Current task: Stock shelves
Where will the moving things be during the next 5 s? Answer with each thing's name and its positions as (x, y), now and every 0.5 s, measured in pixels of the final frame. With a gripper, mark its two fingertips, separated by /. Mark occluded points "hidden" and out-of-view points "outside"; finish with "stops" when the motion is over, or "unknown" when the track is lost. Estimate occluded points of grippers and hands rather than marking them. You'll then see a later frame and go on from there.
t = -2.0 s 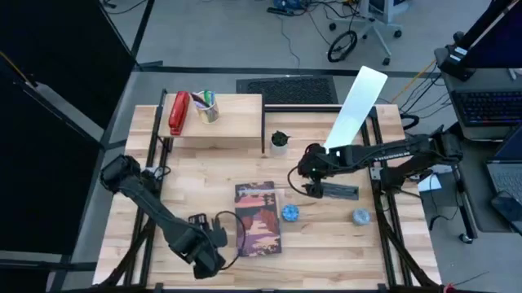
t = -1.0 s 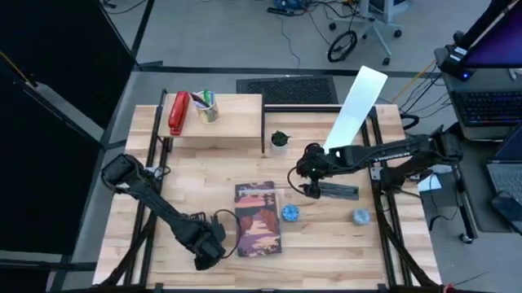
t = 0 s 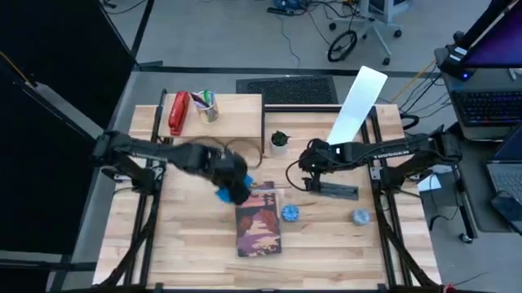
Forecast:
blue tape dispenser: (234, 188) (248, 108) (248, 113) (250, 112) stops
left gripper: (230, 192)/(237, 181) (243, 113)/(250, 103) (245, 116)/(252, 107) (247, 115)/(254, 105) (248, 115)/(254, 105) (249, 115)/(255, 105) (249, 116)/(255, 106) (249, 118)/(256, 105) (249, 120)/(256, 104) (247, 121)/(252, 103) (235, 145)/(240, 126)

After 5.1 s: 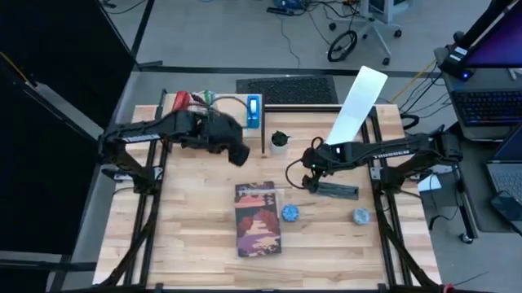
left gripper: (232, 153)/(237, 134) (224, 194)/(232, 177) (223, 208)/(229, 198) (227, 210)/(231, 204) (230, 213)/(233, 209) (233, 216)/(235, 214) (236, 220)/(238, 217) (238, 224)/(240, 221) (239, 226)/(241, 223) (239, 226)/(241, 222) (238, 217)/(240, 214)
right gripper: (305, 182)/(303, 179) (288, 189)/(286, 186) (283, 204)/(281, 201) (275, 209)/(273, 206) (267, 214)/(265, 211) (263, 216)/(261, 212) (261, 216)/(260, 212) (260, 216)/(258, 212) (259, 215)/(258, 212) (260, 215)/(259, 212) (264, 210)/(264, 206)

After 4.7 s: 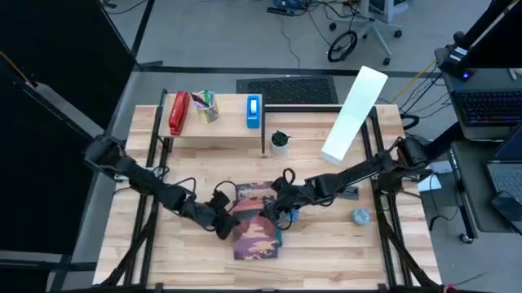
purple and red notebook: (254, 228) (254, 212) (252, 203) (254, 200) (256, 198) (264, 192) (275, 179) (285, 146) (289, 137) stops
left gripper: (238, 225)/(241, 221) (238, 212)/(239, 208) (237, 203)/(237, 201) (238, 201)/(238, 198) (239, 198)/(240, 194) (240, 197)/(240, 190) (242, 197)/(241, 186) (250, 191)/(247, 179) (276, 183)/(269, 170) (287, 177)/(275, 164) (284, 170)/(278, 159)
right gripper: (260, 216)/(259, 212) (267, 207)/(268, 201) (269, 203)/(270, 199) (270, 202)/(270, 198) (270, 200)/(270, 196) (276, 196)/(276, 192) (282, 189)/(282, 184) (285, 171)/(283, 167) (286, 163)/(285, 159) stops

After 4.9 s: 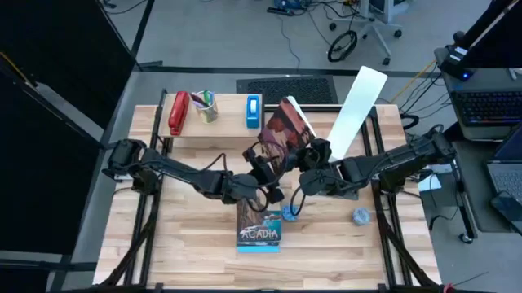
purple and red notebook: (287, 136) (288, 136) (290, 135) (299, 135) (315, 136) (337, 133) (342, 121) (347, 109) (346, 119) (345, 129) (346, 132)
left gripper: (284, 171)/(277, 159) (283, 168)/(279, 159) (283, 165)/(280, 160) (285, 163)/(283, 159) (294, 159)/(291, 156) (316, 150)/(314, 147) (324, 141)/(321, 137) (331, 131)/(329, 128) (332, 137)/(330, 134) (333, 143)/(331, 140) (333, 146)/(330, 143)
right gripper: (286, 163)/(285, 159) (287, 162)/(285, 158) (287, 162)/(285, 157) (301, 148)/(304, 140) (326, 125)/(335, 113) (356, 106)/(365, 96) (359, 107)/(368, 96) (361, 107)/(371, 96) (360, 110)/(369, 98) (358, 113)/(368, 101) (357, 114)/(367, 102)

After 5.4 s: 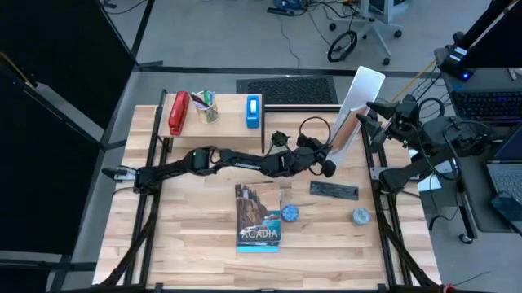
right gripper: (356, 115)/(367, 103) (353, 120)/(364, 107) (343, 130)/(352, 116) (342, 132)/(351, 119) (341, 134)/(350, 121) stops

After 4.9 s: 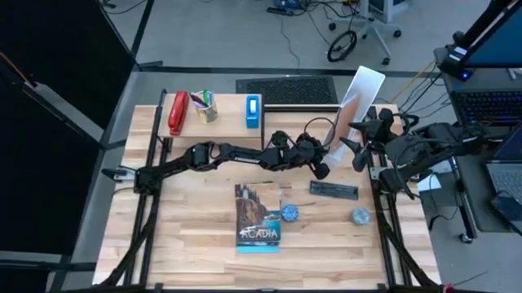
left gripper: (329, 151)/(323, 144) (330, 152)/(323, 144) (315, 164)/(306, 150) (276, 181)/(270, 164) (243, 197)/(242, 184) (234, 204)/(233, 200) (237, 207)/(237, 203) (241, 209)/(241, 206) (246, 211)/(247, 208) stops
right gripper: (339, 138)/(348, 124) (339, 138)/(348, 124) (339, 138)/(348, 124) (329, 149)/(337, 135) (307, 178)/(313, 164) (288, 210)/(288, 197) (280, 213)/(279, 202) (272, 216)/(271, 208) (268, 217)/(268, 210) stops

